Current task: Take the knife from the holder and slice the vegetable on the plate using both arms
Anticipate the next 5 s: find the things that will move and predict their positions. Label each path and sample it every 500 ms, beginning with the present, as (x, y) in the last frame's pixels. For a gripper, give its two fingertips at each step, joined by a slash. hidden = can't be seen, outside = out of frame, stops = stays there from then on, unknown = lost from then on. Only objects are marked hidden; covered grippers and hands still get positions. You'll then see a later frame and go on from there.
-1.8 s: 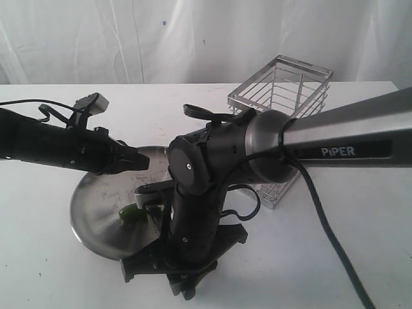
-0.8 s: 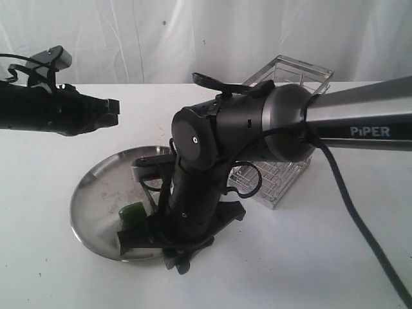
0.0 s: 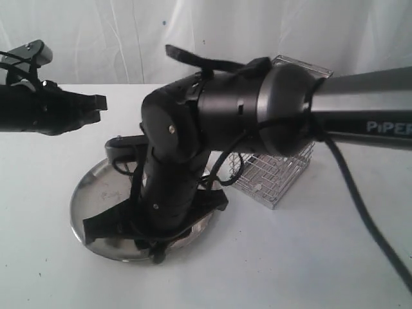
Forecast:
robot's left gripper: (99, 117)/(101, 116) (96, 135)/(98, 135) (92, 148)/(94, 147) (99, 147)/(101, 147) (115, 166)/(117, 165) (136, 176)/(137, 175) (144, 187)/(145, 186) (148, 200)/(149, 199) (150, 203)/(151, 202) (152, 192)/(153, 191) (146, 189)/(147, 188)
robot's right gripper: (144, 253)/(159, 249) (144, 271)/(158, 267) (134, 297)/(149, 293) (143, 287)/(157, 283) (143, 289)/(157, 285) (143, 289)/(157, 285) (142, 289)/(157, 286) (143, 290)/(158, 287) (152, 301)/(167, 297) outside/(169, 308) outside/(169, 308)

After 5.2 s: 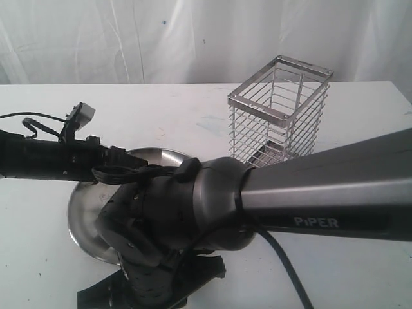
robot's left gripper: (150, 170)/(151, 169) (152, 198)/(153, 198) (158, 201)/(160, 201) (155, 198)/(157, 198) (152, 202)/(153, 202) (153, 206)/(155, 205) (154, 201)/(156, 200) (114, 152)/(116, 151) stops
robot's right gripper: outside/(169, 308) outside/(169, 308) outside/(169, 308) outside/(168, 308) outside/(167, 308) outside outside outside (160, 295)/(175, 291) (161, 306)/(177, 301) outside

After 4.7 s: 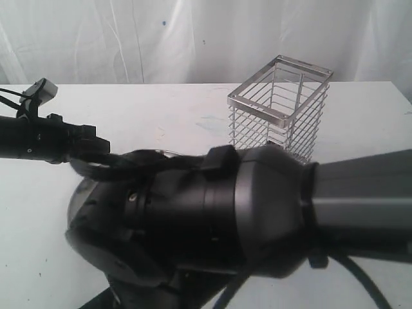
robot's left gripper: (112, 149)/(114, 148) (113, 153)/(114, 152) (116, 153)/(117, 152) (118, 153)/(119, 152) (119, 153)/(120, 152) (156, 189)/(157, 188) (165, 228)/(166, 228) (160, 237)/(161, 237) (159, 235)/(161, 235) (160, 236)/(162, 236) (174, 248)/(175, 248)

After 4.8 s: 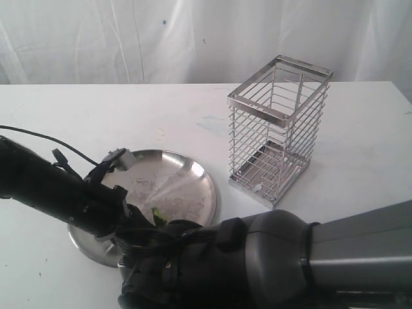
round steel plate: (142, 209) (133, 209) (132, 212) (133, 213) (133, 213) (133, 213) (133, 213) (133, 213) (135, 212) stops
black knife: hidden (149, 251) (151, 255) (168, 236) (195, 200) (222, 164) (222, 148) (215, 154) (211, 154) (184, 177) (126, 226)
green cucumber: hidden hidden hidden hidden hidden (162, 234) (135, 191) (112, 215) (113, 222) (117, 220) (117, 219)
robot's left gripper: (165, 240)/(167, 241) (174, 248)/(175, 248) (162, 247)/(164, 247) (153, 215)/(155, 216) (151, 223)/(162, 248) (156, 228)/(166, 247) (139, 174)/(147, 192) (109, 212)/(112, 229) (116, 211)/(121, 228) (102, 160)/(118, 188) (63, 153)/(65, 153)
robot's right gripper: outside outside outside (208, 298)/(225, 294) (246, 230)/(262, 226) (245, 230)/(260, 226) (232, 217)/(247, 214) (224, 224)/(239, 221) (219, 220)/(234, 217) (199, 241)/(214, 238) (127, 292)/(143, 288)

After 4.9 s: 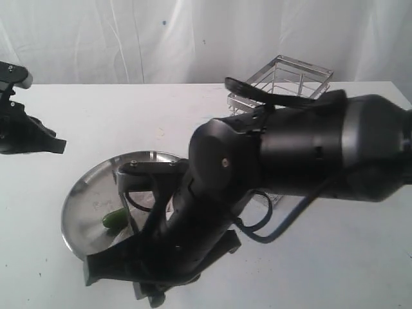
black knife: (133, 225) (124, 227) (133, 225) (131, 228) (129, 229) (128, 230) (127, 230) (128, 231) stops
robot's left gripper: (56, 139)/(58, 139) (74, 172)/(76, 172) (74, 172)/(76, 172) (74, 172)/(76, 172) (75, 172)/(77, 171) (75, 172)/(77, 171) (75, 172)/(77, 171) (76, 165)/(78, 165) (124, 161)/(125, 161) (128, 191)/(130, 191) (127, 207)/(129, 206)
robot's right gripper: (139, 294)/(155, 290) (131, 298)/(146, 294) (139, 289)/(153, 285) (129, 288)/(144, 285) (129, 291)/(143, 289) (124, 295)/(138, 292) (122, 293)/(137, 290) (127, 296)/(141, 293) (129, 297)/(143, 294) stops

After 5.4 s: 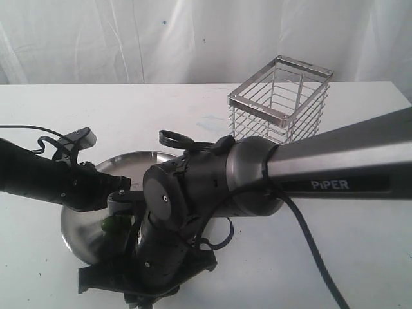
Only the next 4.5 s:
round steel plate: (136, 211) (136, 211) (136, 211) (132, 216) (128, 221) stops
black knife: (131, 235) (129, 246) (136, 245) (141, 227) (146, 210) (129, 175) (115, 179) (108, 196) (107, 200) (107, 200)
green cucumber: (115, 223) (113, 233) (113, 234) (114, 244) (114, 254) stops
robot's left gripper: (128, 209)/(129, 209) (127, 213)/(129, 213) (128, 214)/(130, 214) (125, 152)/(127, 152) (107, 112)/(109, 111) (94, 109)/(95, 108) (89, 125)/(91, 124) (88, 128)/(90, 127) (61, 86)/(63, 85) outside
robot's right gripper: (134, 305)/(149, 302) outside outside outside (152, 289)/(167, 286) (132, 222)/(145, 221) (94, 221)/(106, 225) (92, 218)/(110, 223) (127, 114)/(128, 114) outside

